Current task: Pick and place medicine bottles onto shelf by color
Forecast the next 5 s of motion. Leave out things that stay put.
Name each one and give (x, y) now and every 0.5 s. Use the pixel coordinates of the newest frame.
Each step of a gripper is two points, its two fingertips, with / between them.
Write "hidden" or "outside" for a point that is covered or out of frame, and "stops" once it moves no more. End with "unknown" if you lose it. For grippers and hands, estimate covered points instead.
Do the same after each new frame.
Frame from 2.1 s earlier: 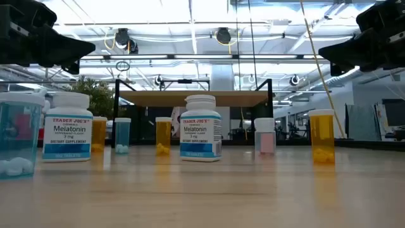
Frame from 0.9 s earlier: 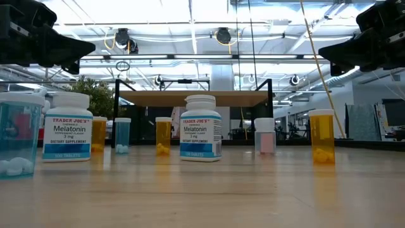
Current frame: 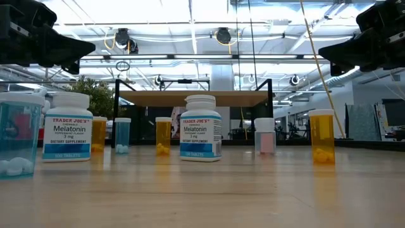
robot's left gripper: (94, 48)/(94, 47) (94, 48)/(94, 47) (94, 48)/(94, 47) (95, 48)/(94, 47) (95, 48)/(94, 48) (95, 48)/(94, 48) (95, 43)/(94, 43) outside outside outside outside
robot's right gripper: (320, 63)/(320, 63) (320, 63)/(320, 63) (320, 63)/(320, 63) (322, 19)/(322, 19) outside outside outside outside outside outside outside

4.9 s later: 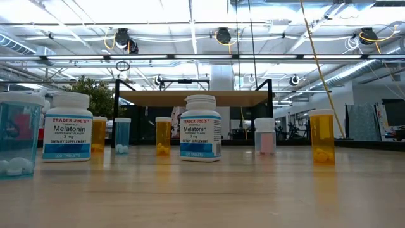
robot's left gripper: outside outside outside outside outside outside outside outside outside outside (157, 2)/(157, 0)
robot's right gripper: outside outside (366, 5)/(365, 5) outside outside outside outside outside outside outside outside

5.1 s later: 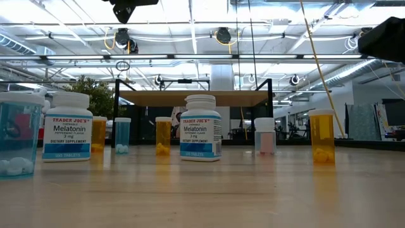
wide amber pill bottle with white cap: hidden hidden hidden hidden hidden hidden hidden (345, 38) (258, 30) (252, 34) (245, 39)
robot's left gripper: (157, 2)/(157, 1) (157, 2)/(157, 1) (157, 2)/(157, 1) (157, 2)/(157, 1) (157, 2)/(157, 1) (157, 2)/(157, 1) (157, 2)/(157, 1) (156, 3)/(156, 2) (157, 3)/(156, 2) (164, 18)/(164, 18) (166, 27)/(166, 27)
robot's right gripper: outside outside outside outside outside outside outside (340, 12)/(318, 40) (261, 12)/(254, 28) (245, 22)/(242, 31) (245, 36)/(243, 35)

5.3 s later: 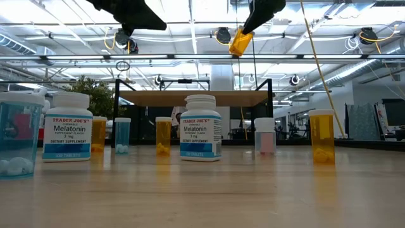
wide amber pill bottle with white cap: (241, 41) (242, 42) (246, 46) (235, 44) (244, 55) (239, 59) (234, 63) (228, 67) (235, 72) (242, 76) (249, 77)
robot's right gripper: (244, 34)/(243, 33) (243, 33)/(243, 34) (244, 39)/(247, 38) (235, 36)/(238, 37) (243, 48)/(247, 53) (240, 52)/(246, 57) (230, 47)/(236, 53) (226, 59)/(232, 64) (230, 65)/(235, 69) (239, 69)/(243, 72) (247, 69)/(251, 74)

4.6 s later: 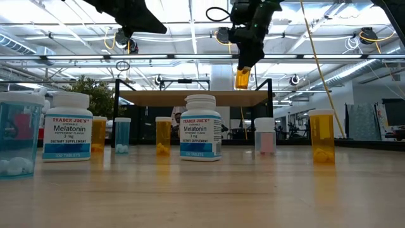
wide amber pill bottle with white cap: (243, 77) (250, 77) (243, 75) (245, 79) (244, 85) stops
robot's right gripper: (241, 70)/(245, 73) (247, 68)/(250, 73) (241, 67)/(244, 71) (242, 71)/(245, 74) (242, 79)/(244, 82) (242, 79)/(244, 82) (242, 79)/(244, 82) (240, 80)/(242, 83) (237, 79)/(239, 83) (234, 59)/(237, 63) (247, 39)/(249, 43)

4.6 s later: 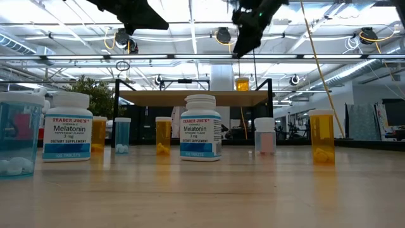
robot's left gripper: (168, 27)/(168, 27) (168, 27)/(168, 27) (168, 27)/(169, 27) (168, 27)/(169, 27) (169, 26)/(169, 26) (170, 24)/(170, 23) (170, 24)/(170, 24) (170, 25)/(170, 24) (166, 31)/(166, 31) (161, 38)/(161, 36) (143, 48)/(143, 34)
robot's right gripper: (235, 51)/(238, 55) (252, 41)/(254, 45) (255, 72)/(256, 72) (252, 84)/(253, 84) (250, 84)/(251, 84) (247, 84)/(247, 84) (253, 66)/(254, 66) (273, 40)/(273, 41) (284, 42)/(284, 43) (279, 39)/(279, 40) (278, 37)/(278, 38)

